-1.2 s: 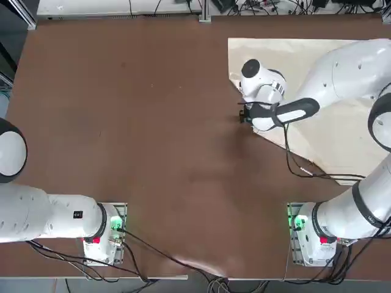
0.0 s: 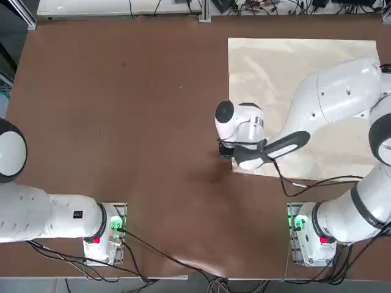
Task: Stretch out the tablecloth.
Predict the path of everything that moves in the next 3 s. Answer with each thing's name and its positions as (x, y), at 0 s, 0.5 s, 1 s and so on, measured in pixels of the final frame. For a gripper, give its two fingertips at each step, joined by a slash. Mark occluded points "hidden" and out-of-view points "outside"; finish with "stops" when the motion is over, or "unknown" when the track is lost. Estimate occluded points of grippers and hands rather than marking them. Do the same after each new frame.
right gripper: (232, 161)/(235, 162) (224, 147)/(233, 149) (217, 134)/(231, 137) (214, 112)/(232, 114) (231, 69)/(249, 69) (258, 45)/(276, 43) (274, 38)/(292, 34)

